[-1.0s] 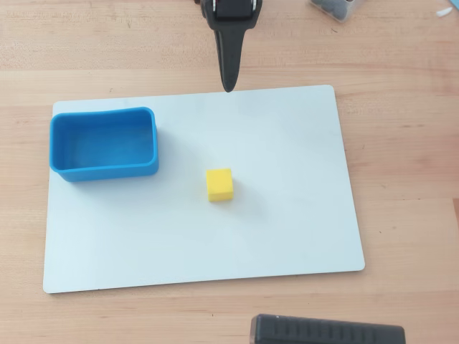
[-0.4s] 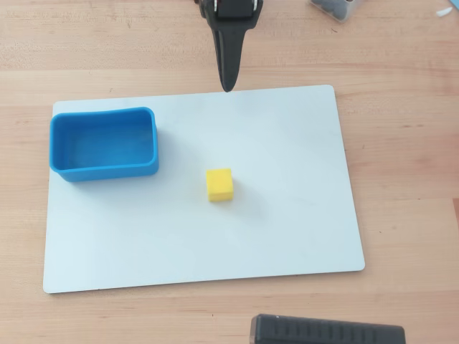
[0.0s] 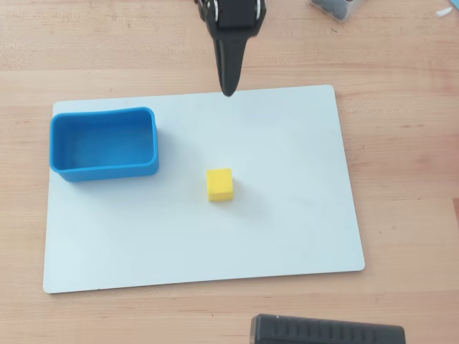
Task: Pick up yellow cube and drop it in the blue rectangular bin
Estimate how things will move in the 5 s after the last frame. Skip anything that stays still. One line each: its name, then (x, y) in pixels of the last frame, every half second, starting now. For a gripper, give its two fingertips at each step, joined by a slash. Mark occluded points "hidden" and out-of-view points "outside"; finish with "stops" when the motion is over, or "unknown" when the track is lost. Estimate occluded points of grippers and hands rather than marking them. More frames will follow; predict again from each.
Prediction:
yellow cube: (219, 185) (219, 185) (219, 185) (219, 185) (219, 185) (219, 185) (218, 179) (183, 159) (124, 134) (112, 130) (114, 148)
gripper: (228, 97)/(228, 97) (217, 143)/(217, 143) (217, 170)/(217, 170) (217, 166)/(218, 173) (221, 166)/(221, 190) (220, 175)/(221, 199) (224, 178)/(225, 192) (203, 157)/(202, 173) (119, 129)/(111, 143) (116, 128)/(109, 140) (108, 126)/(97, 142)

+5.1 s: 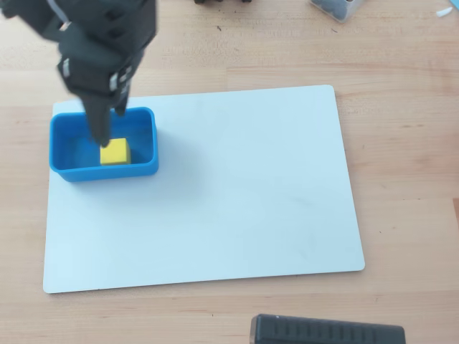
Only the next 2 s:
gripper: (118, 122)/(107, 139) (196, 88)/(196, 91) (220, 90)/(220, 90) (224, 94)/(224, 94) (224, 94)/(224, 94)

